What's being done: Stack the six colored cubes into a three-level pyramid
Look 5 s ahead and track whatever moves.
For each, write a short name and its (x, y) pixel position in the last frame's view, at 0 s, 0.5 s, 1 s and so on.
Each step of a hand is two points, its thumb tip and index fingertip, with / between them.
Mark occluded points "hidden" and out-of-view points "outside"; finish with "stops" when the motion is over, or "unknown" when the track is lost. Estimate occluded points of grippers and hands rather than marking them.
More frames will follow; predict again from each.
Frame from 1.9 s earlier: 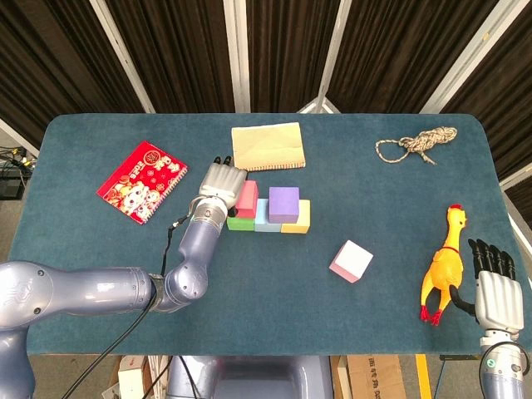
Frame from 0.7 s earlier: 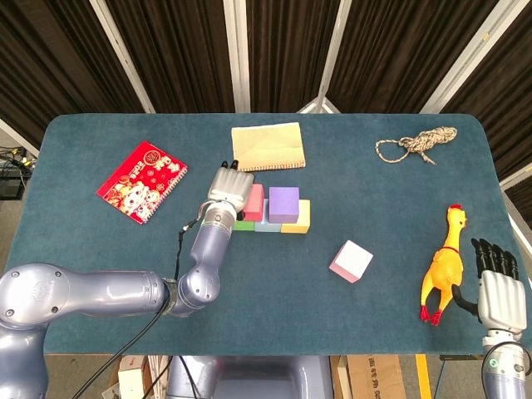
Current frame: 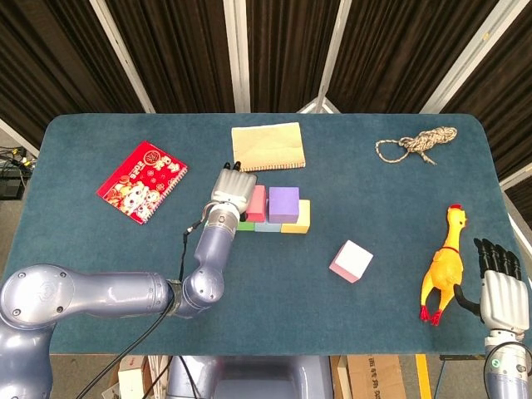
left robot hand: (244, 219)/(254, 180) (244, 219)/(254, 180) (245, 220)/(256, 181) (247, 220)/(257, 181) (247, 220)/(256, 181) (248, 221)/(258, 181) (248, 222)/(259, 179) (248, 222)/(260, 175) (239, 214)/(252, 159) (193, 209)/(204, 155) (165, 234)/(178, 183)
right robot hand: (456, 285)/(476, 239) (456, 284)/(476, 238) (457, 284)/(477, 238) (457, 284)/(477, 238) (458, 284)/(478, 238) (458, 284)/(479, 238) (459, 284)/(479, 238) (458, 283)/(478, 238) (459, 285)/(479, 238) (450, 284)/(468, 238) (417, 272)/(423, 224)

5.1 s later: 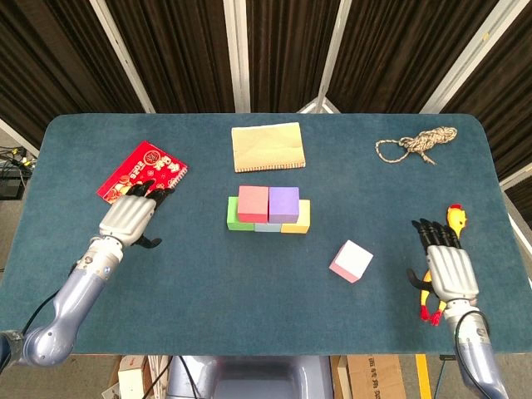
left robot hand: (161, 240)/(175, 190) (167, 243)/(177, 207) (181, 240)/(190, 206) (192, 238)/(201, 201) (194, 235)/(202, 199) (200, 234)/(209, 199) (207, 235)/(216, 199) (214, 236)/(224, 199) (219, 236)/(229, 199) (222, 236)/(232, 199) (224, 236)/(234, 200)
right robot hand: (409, 269)/(412, 221) (379, 267)/(376, 222) (380, 262)/(374, 219) (363, 257)/(357, 215) (344, 254)/(339, 212) (335, 253)/(329, 211) (326, 251)/(323, 210) (323, 250)/(319, 209) (321, 250)/(317, 209) stops

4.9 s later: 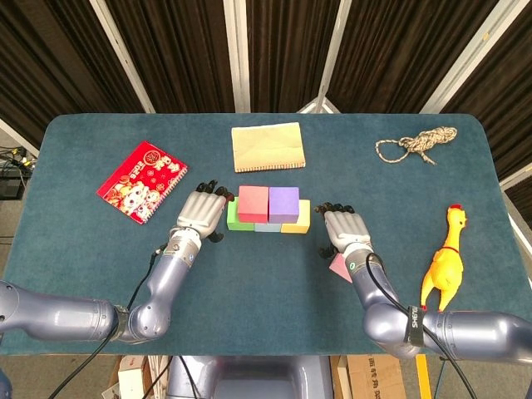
left robot hand: (224, 236)/(234, 199) (224, 237)/(235, 200) (226, 238)/(237, 200) (226, 237)/(237, 200) (227, 237)/(237, 200) (228, 236)/(238, 199) (228, 237)/(238, 200) (228, 236)/(238, 200) (227, 235)/(238, 198) (226, 233)/(237, 197) (213, 226)/(224, 188)
right robot hand: (319, 250)/(315, 209) (318, 251)/(313, 210) (316, 252)/(311, 211) (312, 252)/(307, 211) (307, 252)/(303, 211) (304, 253)/(299, 212) (302, 254)/(297, 213) (302, 253)/(298, 212) (304, 251)/(298, 209) (307, 249)/(302, 207) (329, 244)/(326, 204)

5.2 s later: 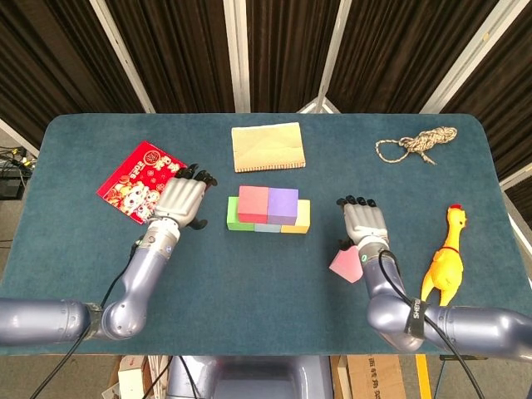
left robot hand: (207, 222)/(217, 184) (167, 209)/(171, 163) (118, 212)/(117, 158) (87, 235)/(81, 182) (64, 258)/(47, 209) (52, 264)/(36, 218) (53, 258)/(35, 213) (57, 258)/(42, 213) stops
right robot hand: (339, 242)/(337, 203) (357, 259)/(357, 217) (359, 275)/(360, 233) (351, 278)/(355, 237) (350, 280)/(355, 238) (346, 278)/(350, 238) (344, 280)/(348, 238) (345, 274)/(352, 234) stops

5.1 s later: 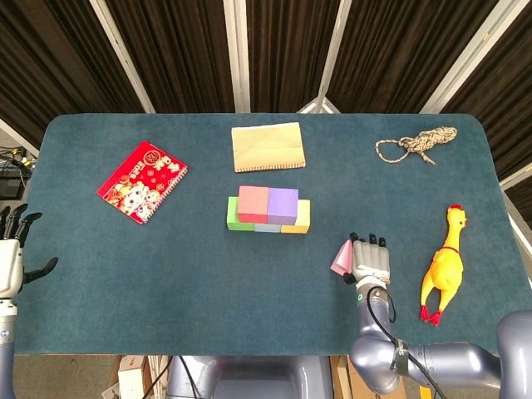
pink cube: (352, 260) (351, 260) (352, 253) (368, 221) (347, 189) (305, 180) (285, 179) (285, 183) (274, 189) (267, 191) (266, 192)
left robot hand: (57, 258)/(42, 214) (58, 257)/(43, 214) (59, 257)/(44, 214) (52, 259)/(37, 216) (46, 260)/(31, 216) stops
right robot hand: (345, 275)/(352, 235) (344, 273)/(353, 235) (345, 268)/(354, 228) (362, 238)/(371, 194) (344, 209)/(346, 160) (304, 199)/(298, 151) (285, 196)/(274, 151) (285, 199)/(273, 155) (274, 204)/(260, 162) (268, 207)/(254, 165) (266, 208)/(253, 166)

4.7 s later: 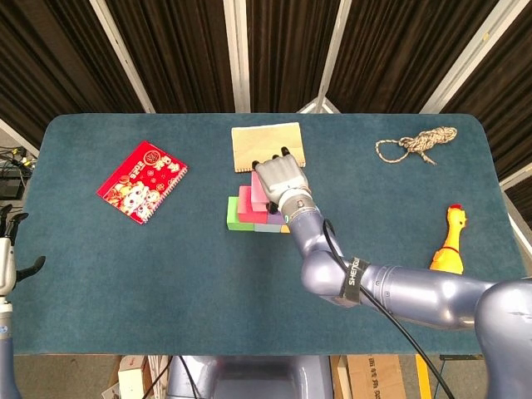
robot's right hand: (267, 185) (264, 187) (261, 188) (263, 188) (263, 188) (264, 189) (264, 186) (262, 184) (264, 183) (264, 183) (262, 175)

